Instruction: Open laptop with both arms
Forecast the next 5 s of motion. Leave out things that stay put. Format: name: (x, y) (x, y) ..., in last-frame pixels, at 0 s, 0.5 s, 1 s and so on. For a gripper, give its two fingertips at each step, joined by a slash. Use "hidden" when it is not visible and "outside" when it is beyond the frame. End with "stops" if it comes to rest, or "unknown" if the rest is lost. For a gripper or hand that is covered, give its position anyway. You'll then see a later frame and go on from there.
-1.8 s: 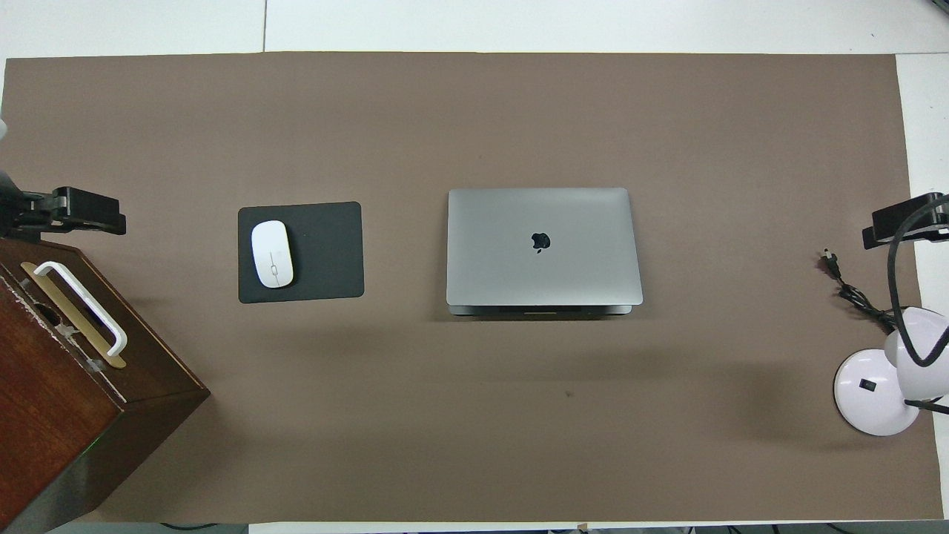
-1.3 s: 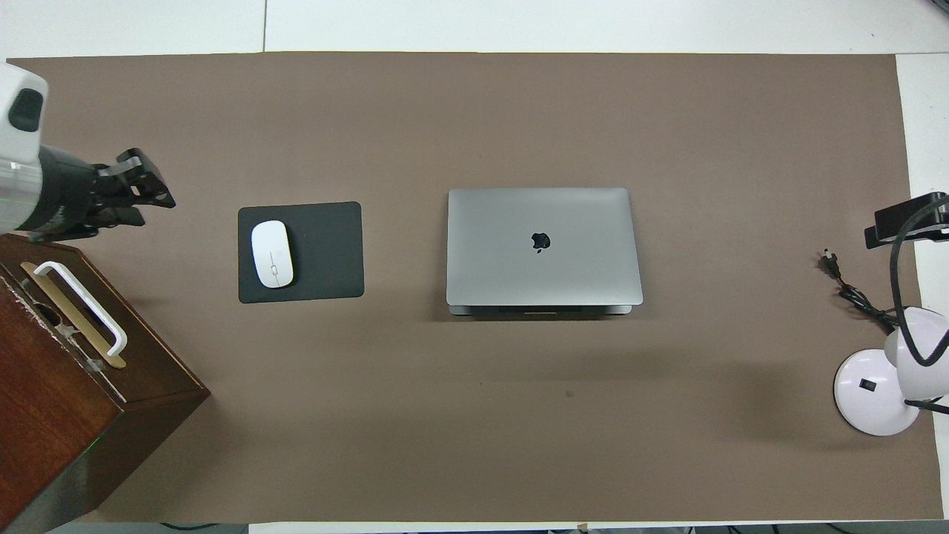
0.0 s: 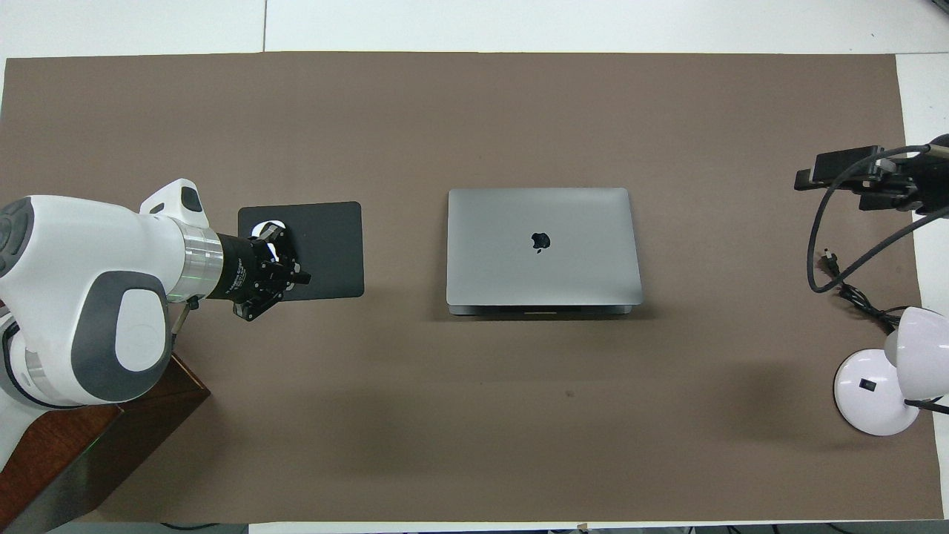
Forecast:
robot's left gripper: (304, 274)/(304, 275) (337, 272)/(337, 272) (363, 271)/(364, 272) (391, 281)/(391, 282) (421, 291)/(421, 291) (443, 295)/(444, 296) (460, 295)/(460, 296) stops
robot's right gripper: (860, 199)/(799, 181) (761, 223)/(714, 192) (678, 239)/(642, 196) (610, 271)/(581, 222) (584, 293)/(558, 244) (586, 308)/(565, 259) (597, 317)/(574, 271) (608, 306)/(587, 261) stops

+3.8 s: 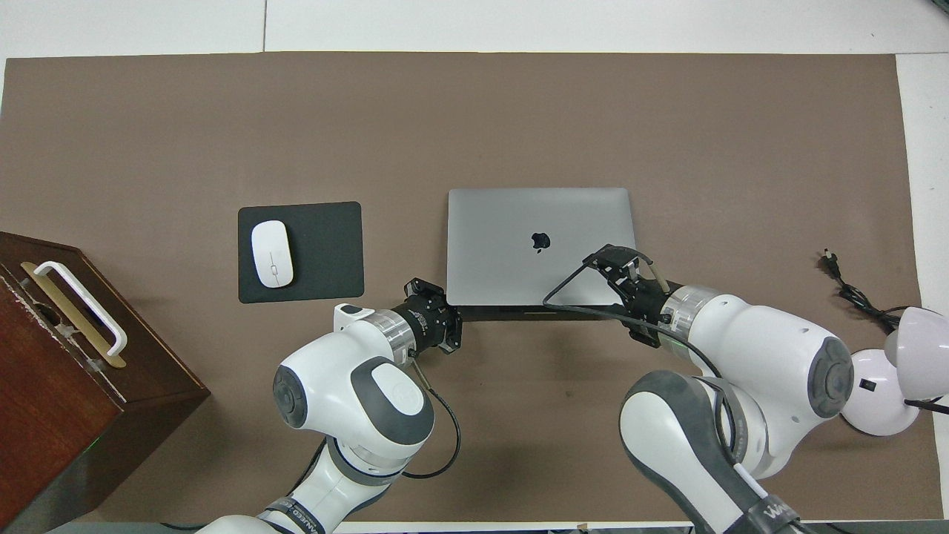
robot's right gripper: (610, 305)/(588, 261) (612, 303)/(591, 259) (610, 303)/(589, 259) (602, 302)/(582, 257) (598, 307)/(577, 261) (598, 309)/(577, 264) (597, 312)/(576, 267) (601, 306)/(579, 262) (602, 300)/(580, 256) (601, 276)/(580, 229) (607, 244)/(588, 195)

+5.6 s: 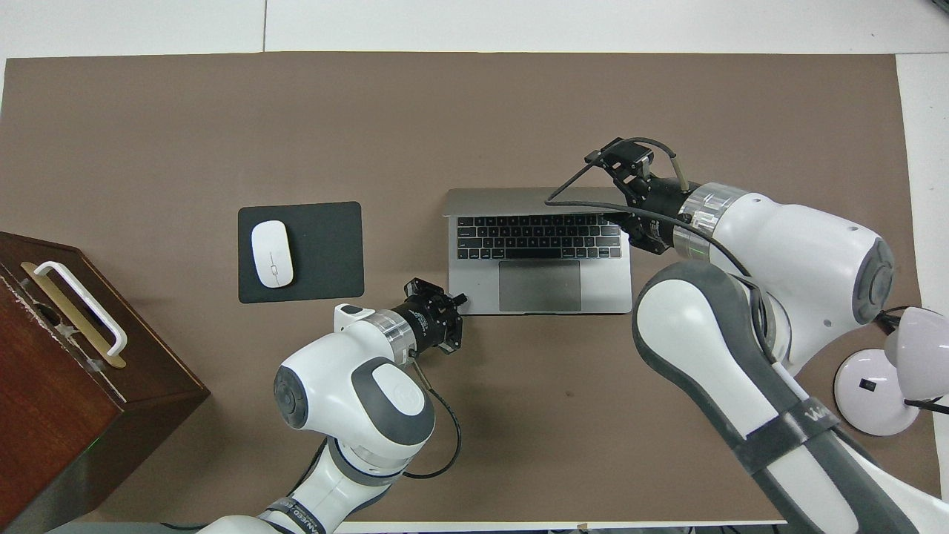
silver laptop: (543, 251) (541, 250) (543, 238) stops
robot's left gripper: (461, 296)/(461, 296) (461, 296)/(461, 296) (461, 296)/(461, 296) (461, 295)/(461, 296) (461, 295)/(461, 296) (461, 295)/(461, 296) (460, 282)/(460, 283) (423, 230)/(424, 230) (380, 189)/(381, 189) (347, 171)/(364, 188) (304, 151)/(347, 195)
robot's right gripper: (608, 210)/(590, 159) (619, 177)/(603, 122) (621, 164)/(606, 109) (624, 152)/(608, 96) (622, 148)/(606, 92) (618, 150)/(600, 91) (623, 161)/(607, 93) (675, 162)/(655, 91) (769, 165)/(727, 105) (896, 176)/(826, 152) outside/(865, 186)

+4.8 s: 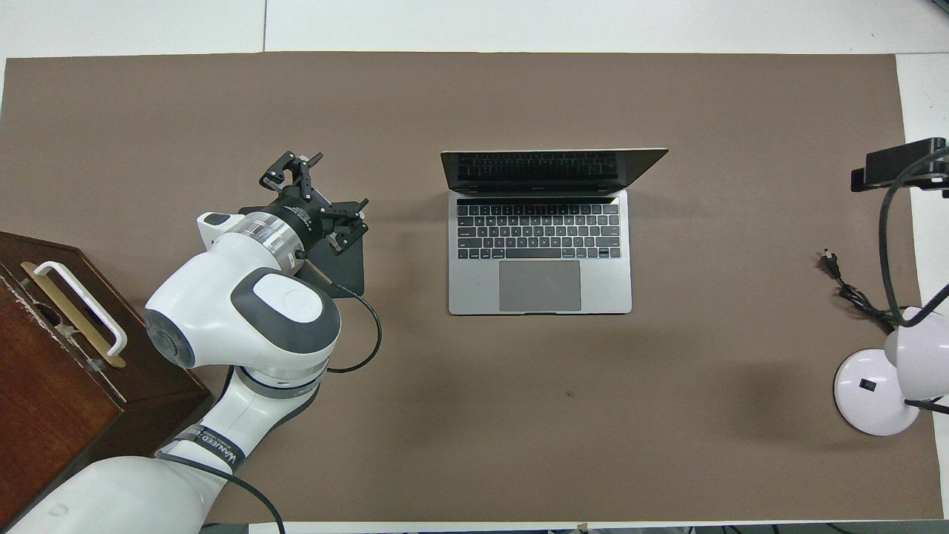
robot's left gripper: (320, 157)/(361, 196) (270, 135)/(310, 183) (249, 119)/(279, 173) (239, 122)/(239, 178) (234, 147)/(213, 198) (201, 167)/(162, 211) (164, 201)/(111, 238) (144, 236)/(82, 271) (121, 258)/(50, 285) (102, 297)/(23, 318) (114, 277)/(36, 295)
robot's right gripper: (943, 184)/(858, 178) (939, 205)/(857, 202) (921, 218)/(842, 215) (933, 221)/(852, 217) (939, 221)/(858, 217) (945, 222)/(863, 218) (948, 226)/(865, 221) stops

